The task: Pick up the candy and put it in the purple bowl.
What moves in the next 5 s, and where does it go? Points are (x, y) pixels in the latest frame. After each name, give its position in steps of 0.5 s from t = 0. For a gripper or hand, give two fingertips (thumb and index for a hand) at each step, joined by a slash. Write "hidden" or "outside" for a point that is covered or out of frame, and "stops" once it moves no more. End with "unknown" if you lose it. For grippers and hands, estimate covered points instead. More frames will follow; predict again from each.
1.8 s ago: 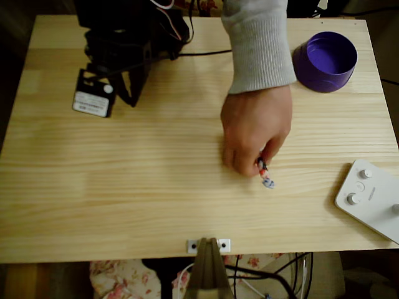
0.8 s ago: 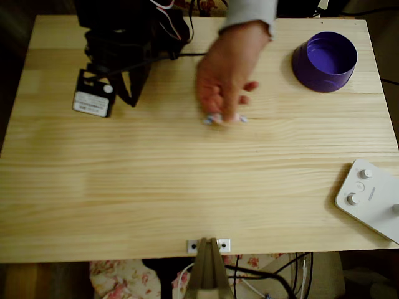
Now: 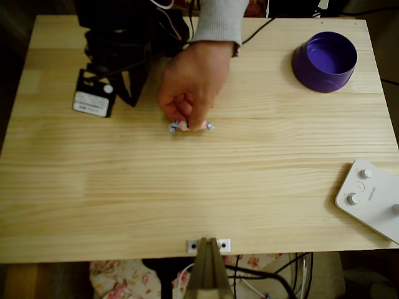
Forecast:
human hand: (194, 129)/(181, 121) (193, 133)/(174, 124) (195, 135)/(174, 129) (193, 135)/(169, 129) (191, 130)/(173, 128) (196, 124)/(180, 131) (199, 120)/(187, 135) (201, 121)/(189, 137) (201, 118)/(186, 137) outside outside

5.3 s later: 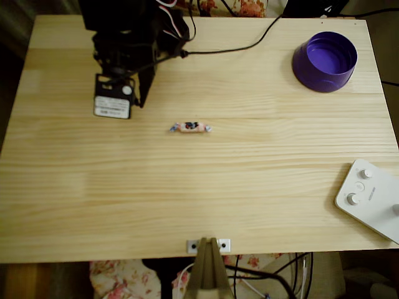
pink wrapped candy: (191, 128) (191, 128) (191, 128) (191, 128) (191, 128) (191, 127) (192, 125) (196, 124) (211, 125) (208, 130) (208, 130)
gripper: (141, 107)/(141, 107) (134, 112)/(134, 112) (158, 103)/(157, 103) (191, 93)/(186, 113) (190, 106)/(181, 130) (193, 118)/(184, 141) (194, 120)/(186, 138) (193, 122)/(191, 126) (193, 113)/(192, 115) (181, 106)/(174, 114) (209, 107)/(197, 116)

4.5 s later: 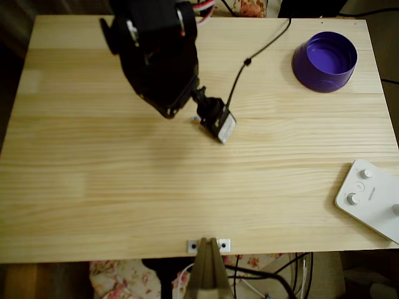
pink wrapped candy: (208, 130) (208, 130) (208, 130) (208, 130) (208, 130) (210, 128) (213, 125) (223, 93) (279, 49) (329, 22) (352, 22)
gripper: (181, 106)/(174, 114) (209, 107)/(197, 116) (217, 116)/(198, 124) (216, 116)/(196, 126) (218, 119)/(196, 131) (219, 124)/(206, 132) (219, 127)/(214, 130) (213, 105)/(208, 109) (291, 31)/(289, 37) (337, 29)/(335, 34) (360, 21)/(359, 27)

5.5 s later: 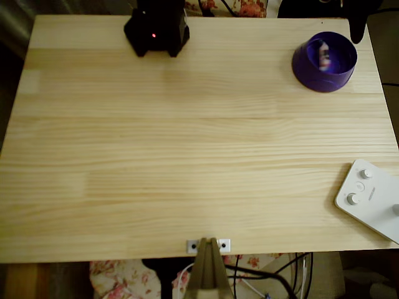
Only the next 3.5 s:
gripper: (364, 25)/(360, 38) (348, 43)/(345, 51) (238, 100)/(237, 101) (140, 105)/(140, 105) (137, 110)/(136, 110) stops

